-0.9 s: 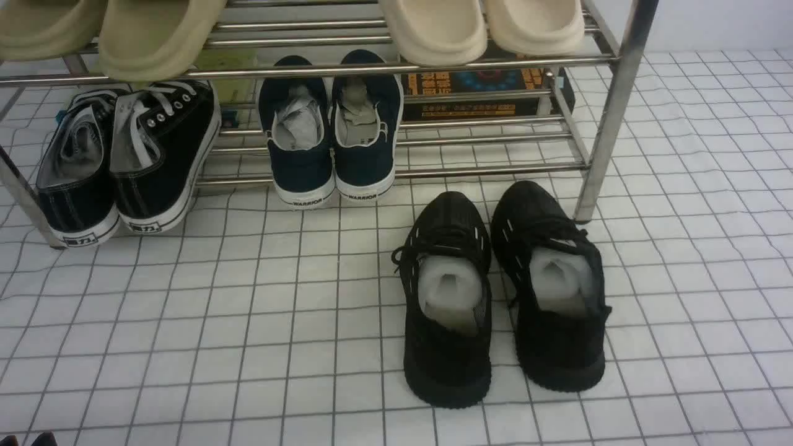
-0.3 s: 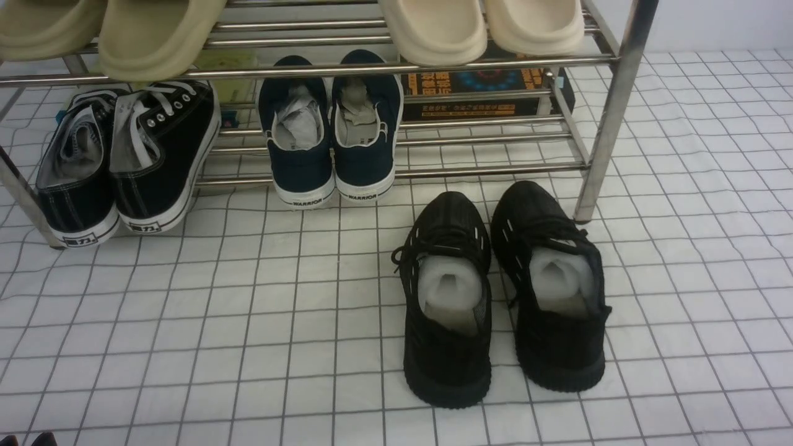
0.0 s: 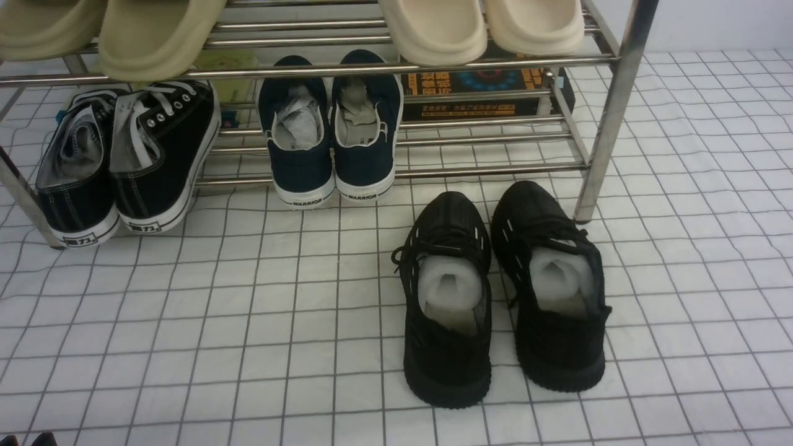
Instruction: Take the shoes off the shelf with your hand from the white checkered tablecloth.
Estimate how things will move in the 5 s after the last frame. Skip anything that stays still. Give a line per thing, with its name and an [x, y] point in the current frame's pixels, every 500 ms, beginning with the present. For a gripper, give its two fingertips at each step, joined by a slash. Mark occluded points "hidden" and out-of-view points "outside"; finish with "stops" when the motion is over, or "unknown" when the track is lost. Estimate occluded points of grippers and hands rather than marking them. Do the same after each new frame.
black canvas sneaker with white laces: [82, 167] [82, 167] [82, 167] [81, 168] [80, 168] [72, 178] [54, 202] [42, 232] [54, 292] [64, 343] [64, 343]
robot's left gripper: outside outside/[107, 434] [1, 315]/[1, 315] [22, 279]/[23, 278] outside [24, 176]/[58, 153] [53, 197]/[60, 192] outside outside outside [106, 158]/[125, 150]

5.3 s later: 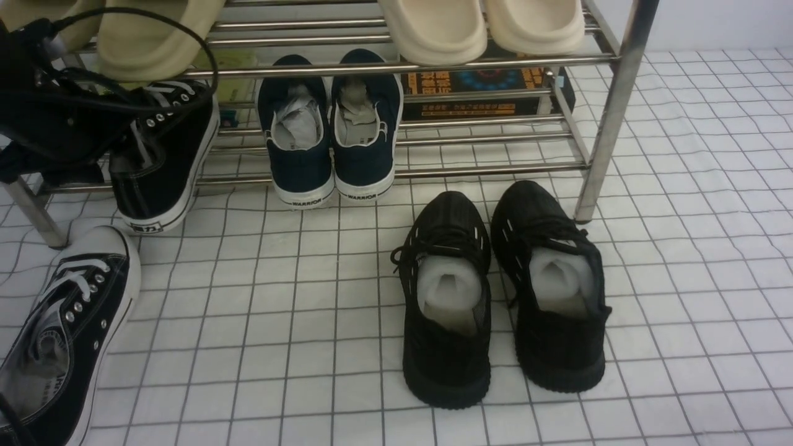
black canvas sneaker with white laces: [162, 154] [157, 184] [157, 250] [169, 298] [170, 324] [170, 333] stops
robot's left gripper: [106, 172]/[141, 153] [126, 194]/[128, 193] [91, 295]/[93, 295] [116, 371]/[118, 370] [110, 371]/[119, 367] [3, 322]/[35, 312] [27, 360]/[27, 360] [22, 385]/[24, 385] [11, 434]/[14, 434] outside outside

